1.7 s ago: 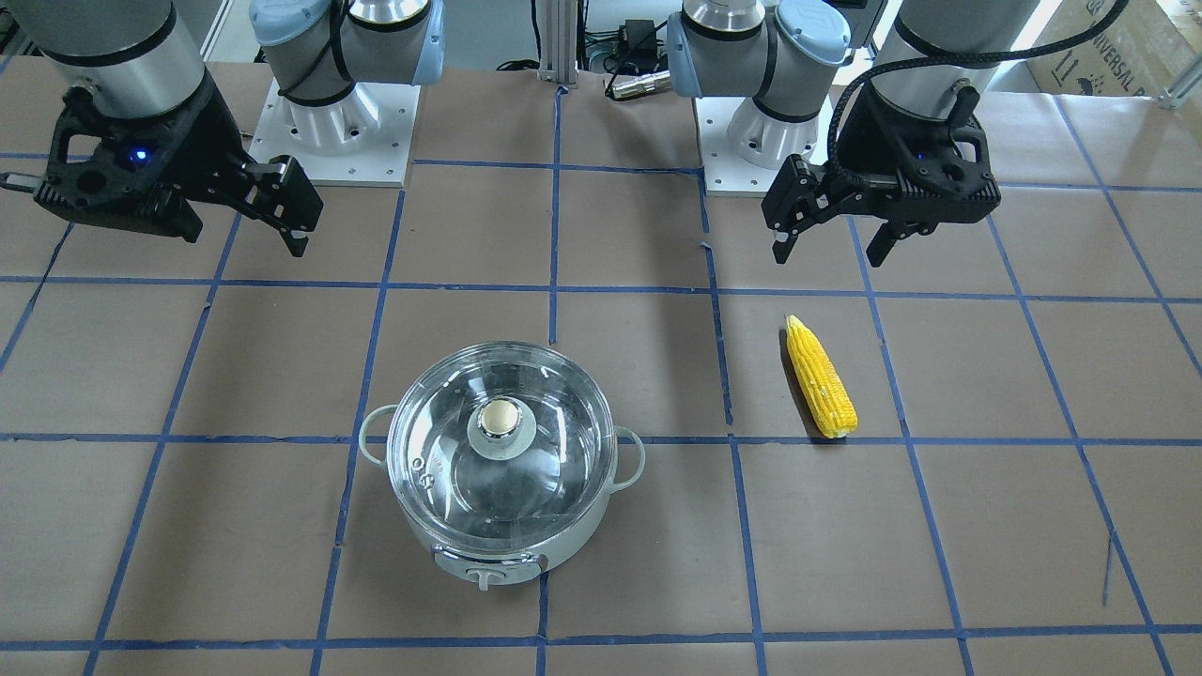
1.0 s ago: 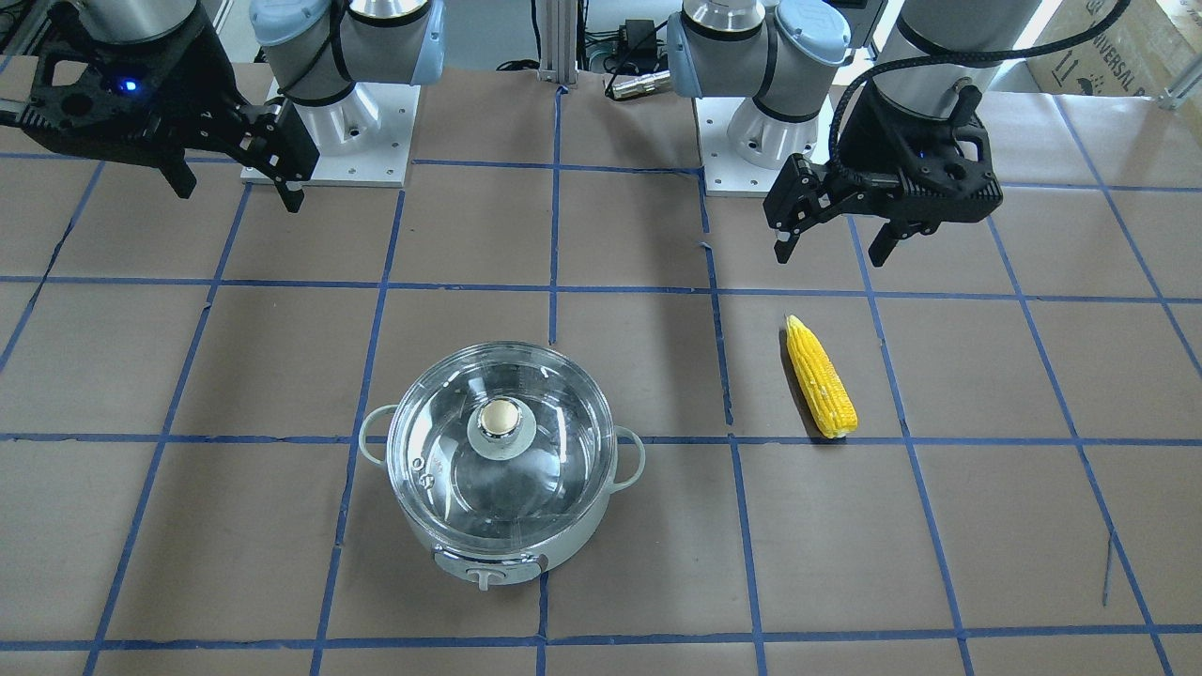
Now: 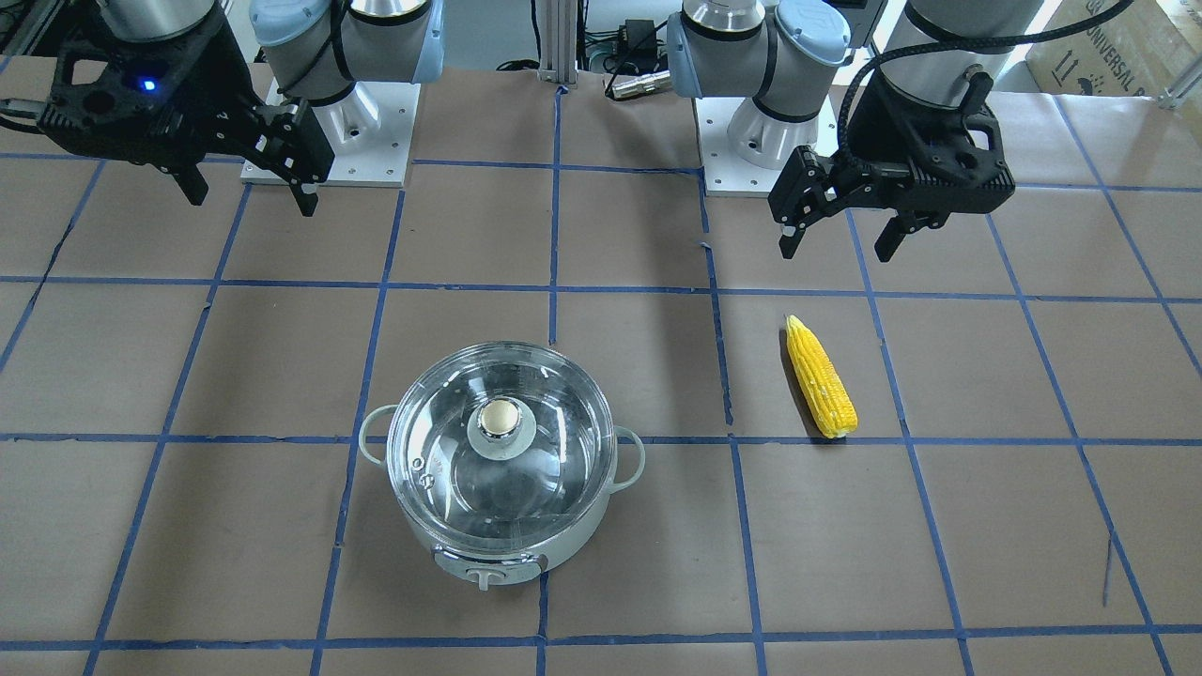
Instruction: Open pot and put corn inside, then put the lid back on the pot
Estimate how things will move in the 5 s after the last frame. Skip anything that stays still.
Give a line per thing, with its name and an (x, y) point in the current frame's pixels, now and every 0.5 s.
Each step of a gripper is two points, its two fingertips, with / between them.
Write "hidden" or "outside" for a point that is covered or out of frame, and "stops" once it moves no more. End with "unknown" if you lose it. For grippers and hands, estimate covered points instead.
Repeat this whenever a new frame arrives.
yellow corn cob: (819, 377) (819, 377) (819, 377) (819, 377) (819, 377) (819, 377) (819, 377) (823, 376) (833, 373) (843, 369) (851, 356)
robot's left gripper: (875, 257)/(788, 254) (872, 255)/(785, 251) (864, 255)/(779, 251) (869, 273)/(787, 270) (876, 332)/(809, 338) (885, 366)/(827, 378) (868, 389)/(814, 406) (858, 390)/(807, 406) (839, 393)/(807, 403) (848, 398)/(832, 403) (893, 363)/(875, 369)
robot's right gripper: (312, 211)/(209, 199) (410, 313)/(310, 316) (460, 427)/(366, 436) (511, 445)/(421, 450) (528, 429)/(440, 432) (526, 429)/(438, 432) (525, 428)/(440, 431) (525, 429)/(442, 432) (514, 431)/(456, 433) (512, 434)/(461, 435) (517, 433)/(470, 435)

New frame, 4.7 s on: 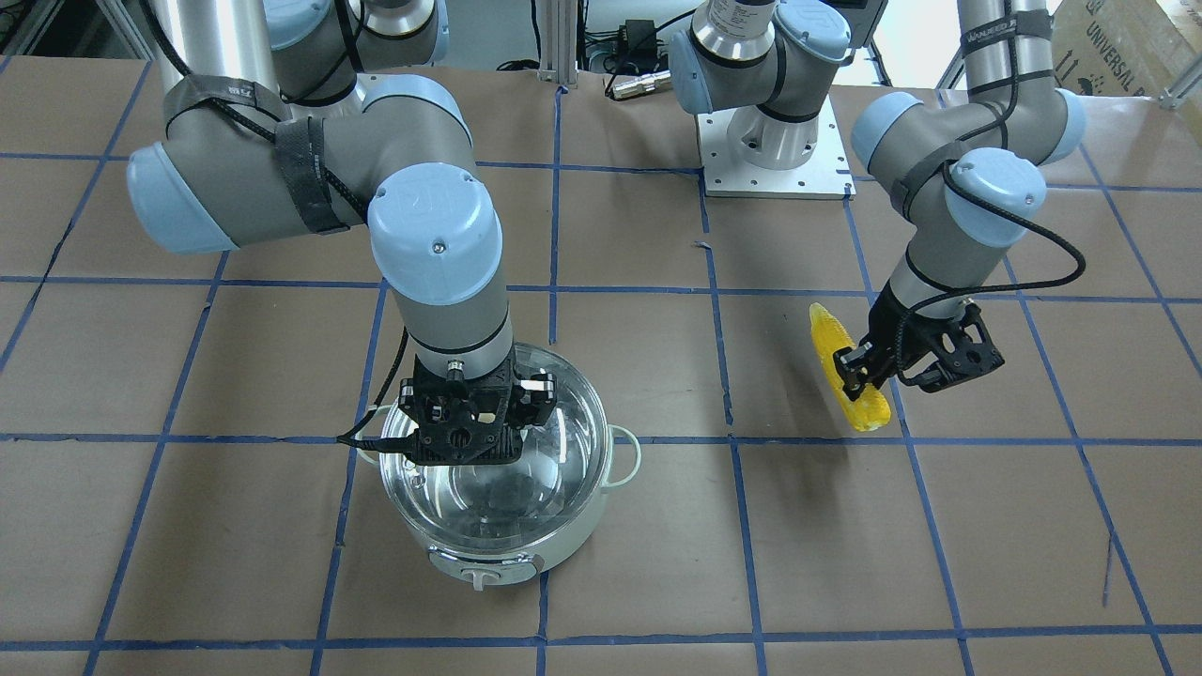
glass pot lid: (494, 443) (489, 436) (484, 430) (479, 423) (407, 376) (333, 328) (290, 288) (280, 255) (278, 245) (339, 290) (422, 352)
yellow corn cob: (847, 368) (853, 349) (858, 330) (864, 310) (760, 325) (652, 341) (575, 378) (531, 436) (505, 475) (500, 484) (500, 484)
robot's left gripper: (865, 388)/(849, 393) (896, 358)/(884, 363) (900, 347)/(886, 351) (883, 333)/(870, 338) (792, 327)/(781, 333) (673, 357)/(664, 366) (593, 400)/(585, 411) (580, 398)/(551, 438) (643, 388)/(581, 438) (851, 378)/(767, 378) (894, 288)/(807, 269)
robot's right gripper: (514, 434)/(465, 435) (517, 433)/(472, 434) (517, 430)/(471, 431) (505, 411)/(454, 412) (403, 380)/(345, 381) (323, 314)/(262, 314) (300, 255)/(242, 254) (296, 231)/(242, 230) (296, 222)/(242, 220) (318, 234)/(265, 231) (435, 327)/(388, 326)

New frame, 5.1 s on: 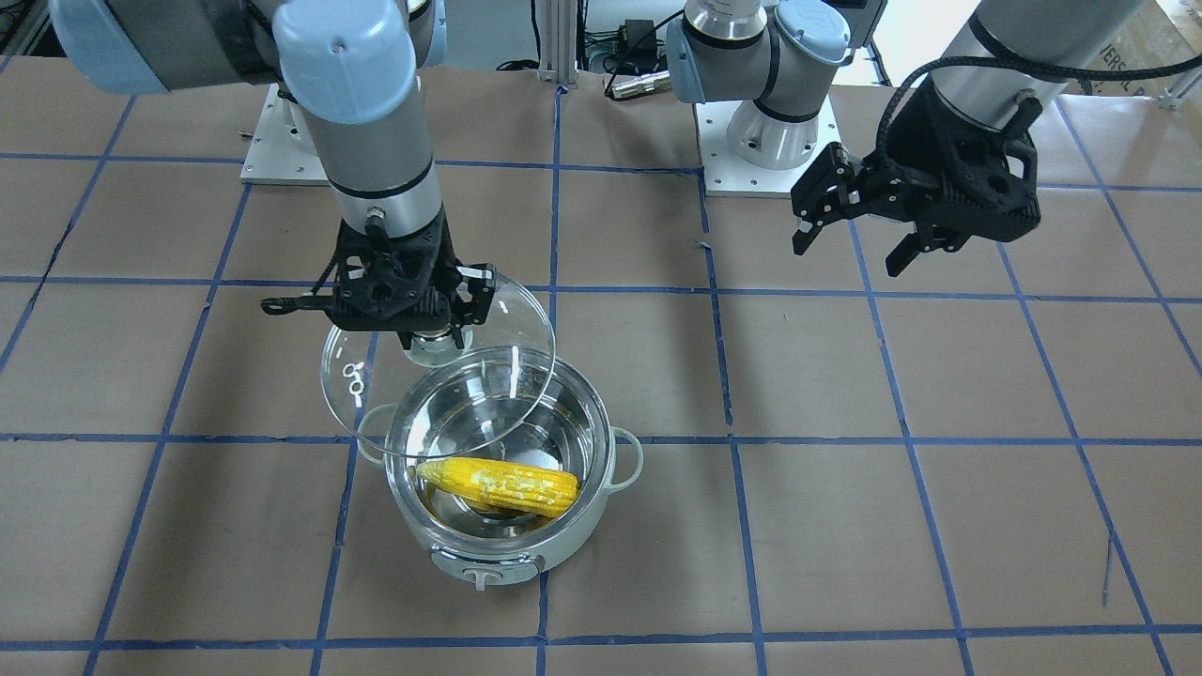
glass pot lid: (438, 364) (451, 385) (465, 407) (477, 424) (486, 430) (491, 434) (493, 436) stops
robot's left gripper: (886, 273)/(801, 253) (880, 256)/(796, 233) (886, 256)/(801, 234) (895, 253)/(808, 233) (901, 245)/(813, 233) (900, 238)/(813, 235) (900, 234)/(816, 237) (854, 241)/(769, 242) (832, 257)/(746, 253) stops
robot's right gripper: (453, 339)/(407, 339) (485, 371)/(440, 371) (493, 395)/(447, 395) (496, 404)/(451, 404) (509, 412)/(463, 412) (512, 416)/(468, 417) (514, 421)/(469, 422) (515, 423)/(470, 423) (520, 423)/(475, 423) (540, 423)/(464, 425) (541, 421)/(455, 423)

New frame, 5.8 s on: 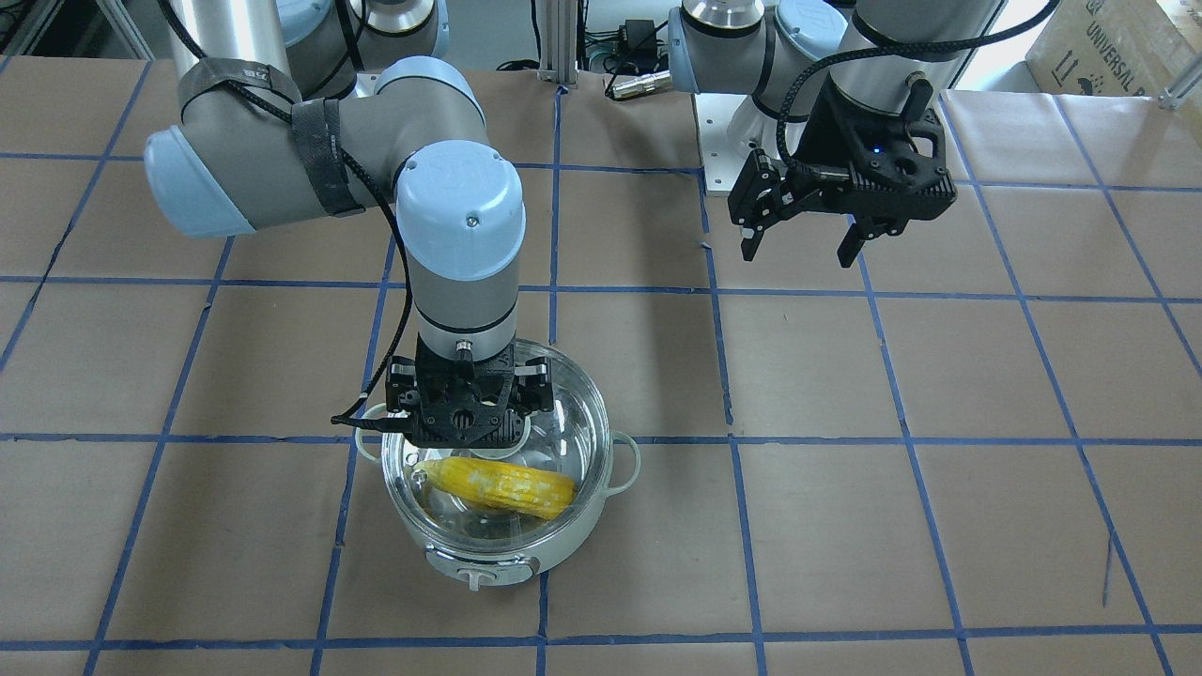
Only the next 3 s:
robot's right gripper: (515, 422)/(429, 421) (519, 430)/(431, 429) (465, 431)/(357, 432) (303, 276)/(191, 278) (311, 205)/(211, 204) (309, 192)/(210, 189) (306, 182)/(207, 178)

